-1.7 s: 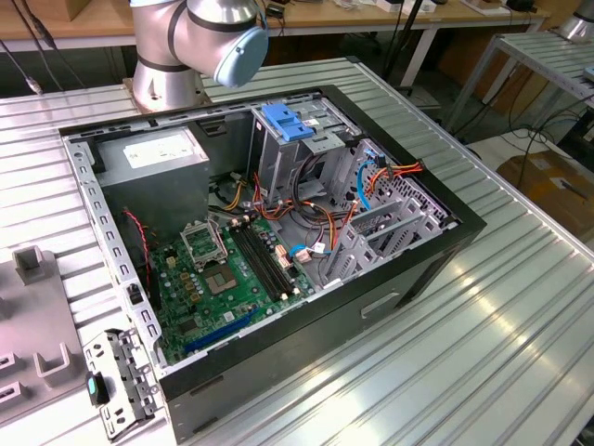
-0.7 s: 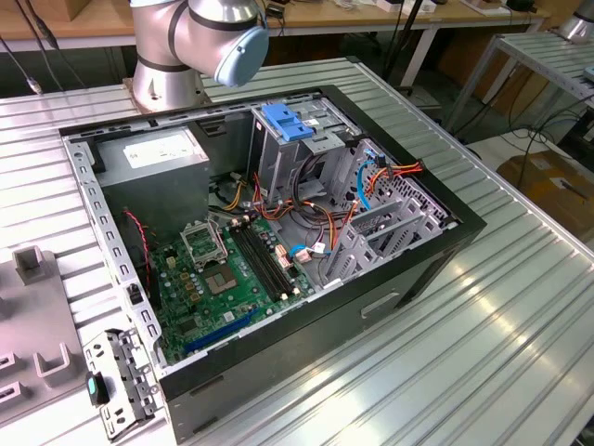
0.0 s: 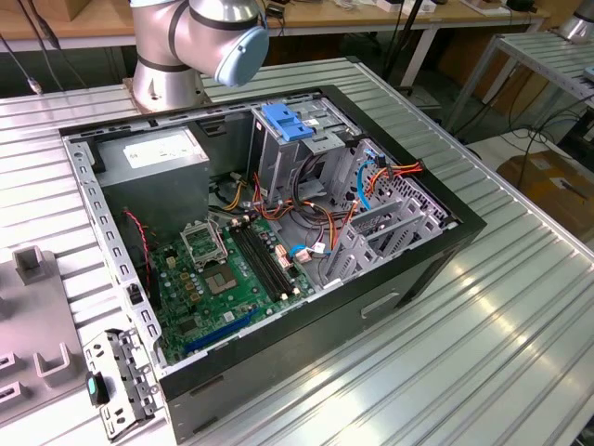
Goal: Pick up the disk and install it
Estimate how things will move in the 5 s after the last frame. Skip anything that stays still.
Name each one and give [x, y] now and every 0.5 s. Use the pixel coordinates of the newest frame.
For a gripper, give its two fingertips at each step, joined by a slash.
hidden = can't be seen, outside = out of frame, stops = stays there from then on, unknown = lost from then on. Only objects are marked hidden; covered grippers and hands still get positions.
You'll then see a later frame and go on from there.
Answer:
hard disk in blue caddy: hidden hidden hidden hidden [3, 134] [4, 132] [6, 129] [8, 123] [12, 115] [15, 107] [19, 98]

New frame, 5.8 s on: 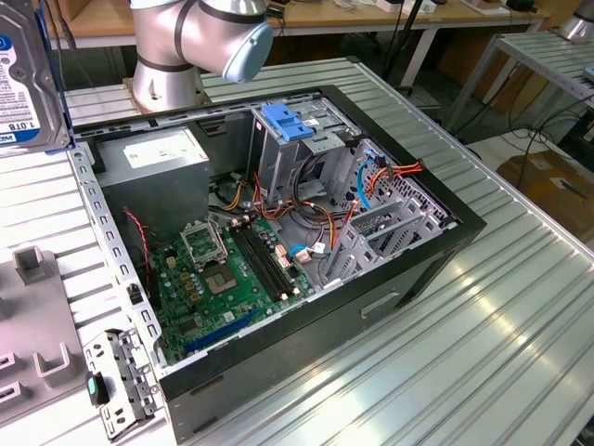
hard disk in blue caddy: [25, 84] [31, 78] [36, 76] [42, 74] [48, 72] [54, 71] [61, 71] [67, 72] [69, 74] [75, 74] [90, 72]
gripper: outside outside outside outside outside outside [10, 34]/[15, 51] [15, 37]/[20, 54] [17, 40]/[22, 57] [23, 40]/[28, 57] [51, 38]/[57, 54]

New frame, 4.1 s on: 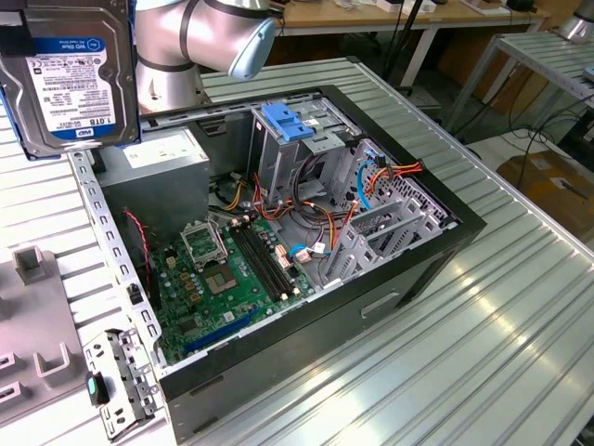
hard disk in blue caddy: [70, 74] [76, 74] [96, 71] [116, 69] [137, 68] [155, 66] [168, 65] [184, 63] [200, 61] stops
gripper: [17, 40]/[22, 57] [26, 39]/[31, 57] [56, 37]/[63, 54] [79, 36]/[87, 52] [103, 34]/[111, 50] [120, 34]/[128, 49] [136, 33]/[145, 47] [151, 32]/[161, 46] [169, 31]/[179, 45] [172, 32]/[182, 46] [175, 35]/[185, 49]

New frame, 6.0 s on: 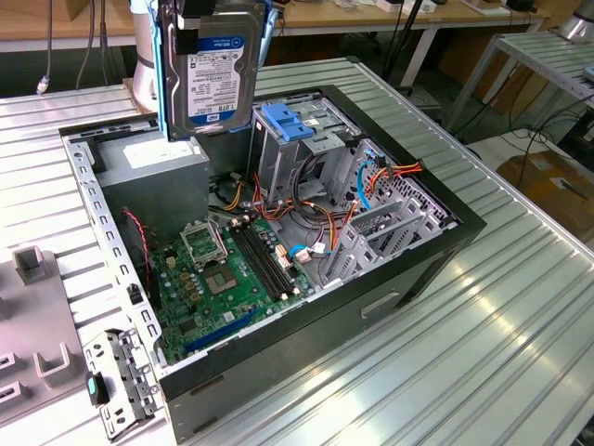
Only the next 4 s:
hard disk in blue caddy: [208, 65] [210, 67] [212, 69] [214, 72] [220, 77] [224, 82] [228, 86] [234, 94] [239, 100]
gripper: [177, 38]/[187, 52] [177, 38]/[188, 53] [179, 41]/[190, 55] [183, 46]/[194, 61] [188, 52]/[199, 67] [192, 57]/[203, 72] [196, 62]/[208, 78] [201, 69]/[213, 85] [208, 77]/[221, 94]

